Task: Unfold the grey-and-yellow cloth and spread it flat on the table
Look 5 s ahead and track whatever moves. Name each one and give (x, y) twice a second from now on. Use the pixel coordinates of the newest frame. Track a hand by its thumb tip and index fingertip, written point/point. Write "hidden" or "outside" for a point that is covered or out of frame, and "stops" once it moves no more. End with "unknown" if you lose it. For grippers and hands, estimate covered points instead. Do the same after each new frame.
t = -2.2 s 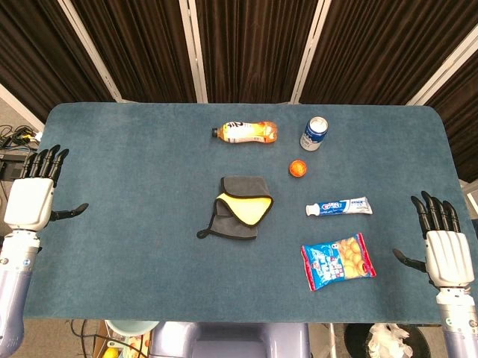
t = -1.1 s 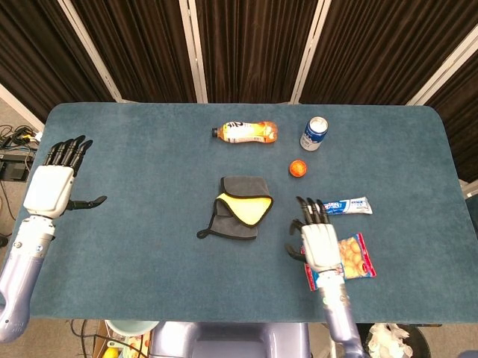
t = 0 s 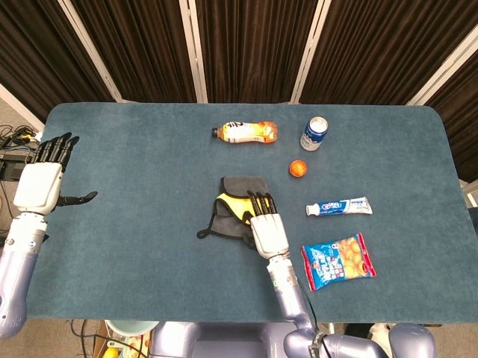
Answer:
grey-and-yellow cloth: (240, 208) (240, 208) (240, 208) (240, 208) (240, 208) (239, 209) (239, 212) (239, 219) stops
left hand: (97, 192)/(78, 137) (96, 191)/(77, 136) (95, 190)/(77, 136) (95, 191)/(77, 136) (97, 192)/(80, 137) (127, 205)/(120, 160) (162, 222)/(165, 187) (187, 244)/(192, 214) (200, 250)/(202, 222) (207, 245)/(208, 219) (206, 228)/(205, 216)
right hand: (244, 235)/(244, 221) (241, 232)/(241, 217) (245, 228)/(245, 214) (249, 221)/(249, 213) (254, 210)/(253, 205) (254, 207)/(253, 200) (252, 203)/(252, 195) (251, 194)/(250, 186) (254, 186)/(254, 176) stops

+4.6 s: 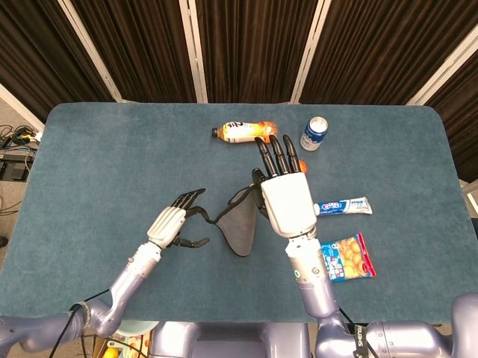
grey-and-yellow cloth: (238, 220) (237, 218) (235, 214) (244, 195) (234, 185) (232, 175) (226, 152) (221, 134) (232, 163) (242, 186) (245, 199)
left hand: (208, 239)/(208, 220) (206, 225)/(204, 215) (196, 210)/(193, 207) (181, 179)/(175, 177) (173, 151)/(166, 149) (171, 132)/(165, 130) (173, 107)/(166, 104) (177, 89)/(171, 86) (185, 133)/(179, 130) (189, 167)/(184, 164) (186, 188)/(181, 185)
right hand: (255, 185)/(255, 175) (257, 185)/(258, 175) (265, 183)/(267, 173) (286, 182)/(288, 174) (289, 188)/(291, 180) (288, 180)/(289, 172) (276, 156)/(277, 149) (265, 139)/(265, 131) (281, 169)/(282, 161) (294, 201)/(295, 195) (295, 225)/(296, 219)

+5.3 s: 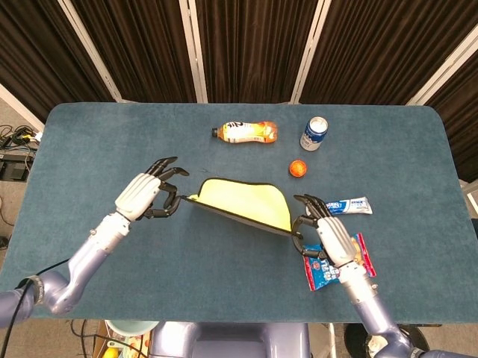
grey-and-yellow cloth: (244, 204) (248, 219) (250, 226) stops
left hand: (180, 197)/(176, 194) (171, 207)/(167, 201) (171, 213)/(168, 206) (171, 214)/(169, 204) (195, 219)/(192, 206) (219, 221)/(219, 206) (230, 225)/(227, 216) (230, 231)/(225, 221) (228, 231)/(223, 221) stops
right hand: (294, 236)/(294, 230) (294, 254)/(294, 248) (305, 271)/(299, 238) (315, 272)/(313, 233) (327, 256)/(326, 216) (338, 254)/(339, 213) (346, 254)/(348, 212) (350, 253)/(353, 211) (352, 252)/(356, 210) (356, 251)/(360, 209) (357, 251)/(361, 209)

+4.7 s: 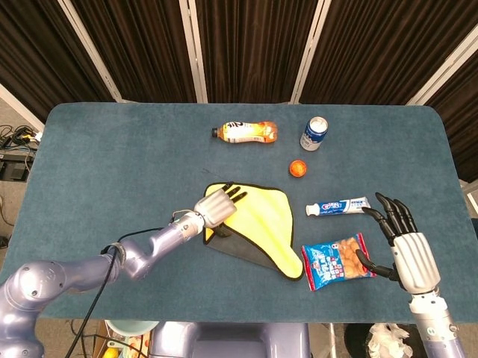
left hand: (229, 234)/(224, 225) (226, 232)/(222, 225) (226, 234)/(222, 229) (218, 233)/(216, 229) (213, 234)/(212, 230) (206, 246)/(207, 242) (201, 264)/(203, 260) (200, 279)/(214, 260) (195, 271)/(225, 234) (195, 238)/(224, 208) (207, 223)/(232, 200)
right hand: (357, 250)/(361, 208) (357, 251)/(361, 209) (358, 250)/(363, 208) (361, 250)/(367, 208) (361, 253)/(367, 211) (357, 256)/(363, 214) (354, 258)/(359, 215) (357, 257)/(363, 214) (361, 258)/(367, 215) (363, 258)/(370, 215) (367, 253)/(374, 210)

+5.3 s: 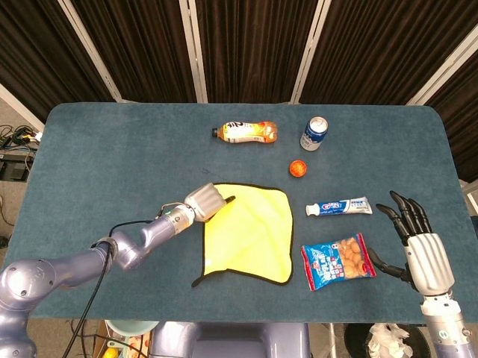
grey-and-yellow cloth: (247, 232) (245, 230) (237, 223) (232, 219) (232, 219) (232, 219) (232, 219) (231, 219) (222, 219) stops
left hand: (211, 219)/(235, 197) (208, 218)/(232, 198) (189, 212)/(212, 191) (186, 213)/(209, 190) (192, 220)/(216, 197) (169, 228)/(190, 207) (174, 216)/(191, 198) (177, 215)/(193, 198) (158, 211)/(174, 194) (162, 206)/(179, 183) (143, 188)/(153, 152)
right hand: (369, 248)/(376, 204) (372, 244)/(380, 201) (369, 242)/(377, 199) (368, 243)/(375, 200) (365, 244)/(372, 201) (361, 248)/(367, 205) (367, 245)/(373, 203) (368, 242)/(375, 199) (364, 241)/(370, 198) (357, 238)/(361, 196) (330, 230)/(325, 205)

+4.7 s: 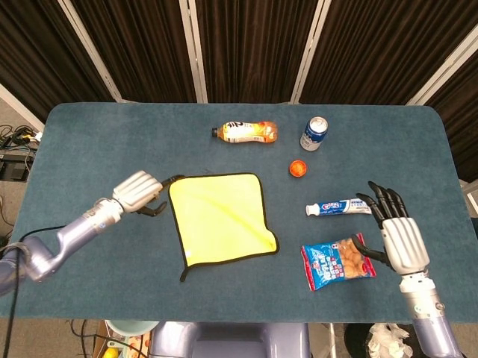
left hand: (166, 203)/(184, 177) (127, 177)/(132, 135) (90, 175)/(73, 129) (98, 179)/(84, 132) (108, 176)/(96, 131) (117, 173)/(108, 130) (124, 170)/(118, 128) (129, 169)/(124, 126) (134, 167)/(130, 125) (134, 174)/(131, 131) (131, 177)/(129, 134)
right hand: (353, 235)/(356, 194) (314, 227)/(304, 212) (266, 247)/(253, 238) (251, 235)/(238, 222) (254, 212)/(241, 197) (254, 199)/(242, 184) (256, 197)/(243, 183) (265, 189)/(252, 174) (272, 183)/(259, 165) (264, 198)/(251, 180) (266, 215)/(253, 197)

